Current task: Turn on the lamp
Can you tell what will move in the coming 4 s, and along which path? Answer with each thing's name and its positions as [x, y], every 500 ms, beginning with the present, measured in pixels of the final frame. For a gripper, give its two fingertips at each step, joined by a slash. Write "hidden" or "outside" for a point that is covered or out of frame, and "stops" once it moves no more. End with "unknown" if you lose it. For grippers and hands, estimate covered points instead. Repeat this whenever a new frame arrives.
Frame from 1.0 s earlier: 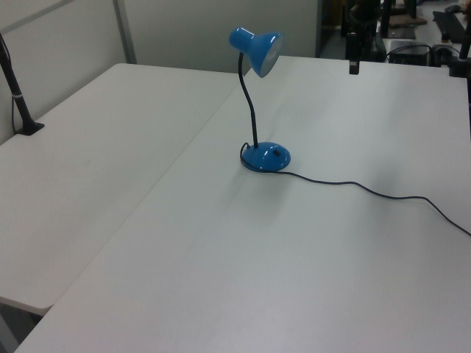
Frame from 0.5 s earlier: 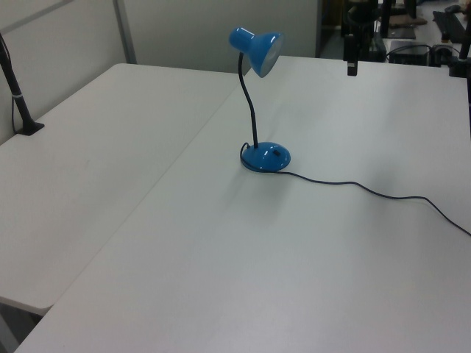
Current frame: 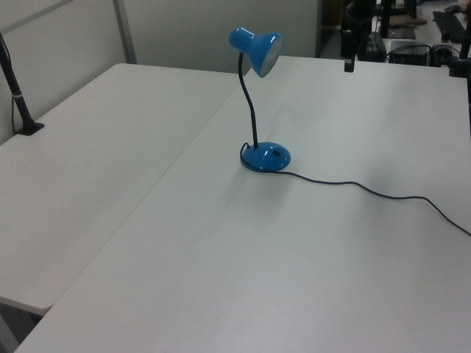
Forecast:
robot gripper: [349, 71]/[350, 70] [330, 85]/[332, 83] [298, 110]/[300, 108] [279, 134]/[281, 132] [271, 146]/[273, 145] [272, 150]/[273, 149] [274, 152]/[276, 151] [273, 152]/[275, 150] [296, 141]/[297, 139]

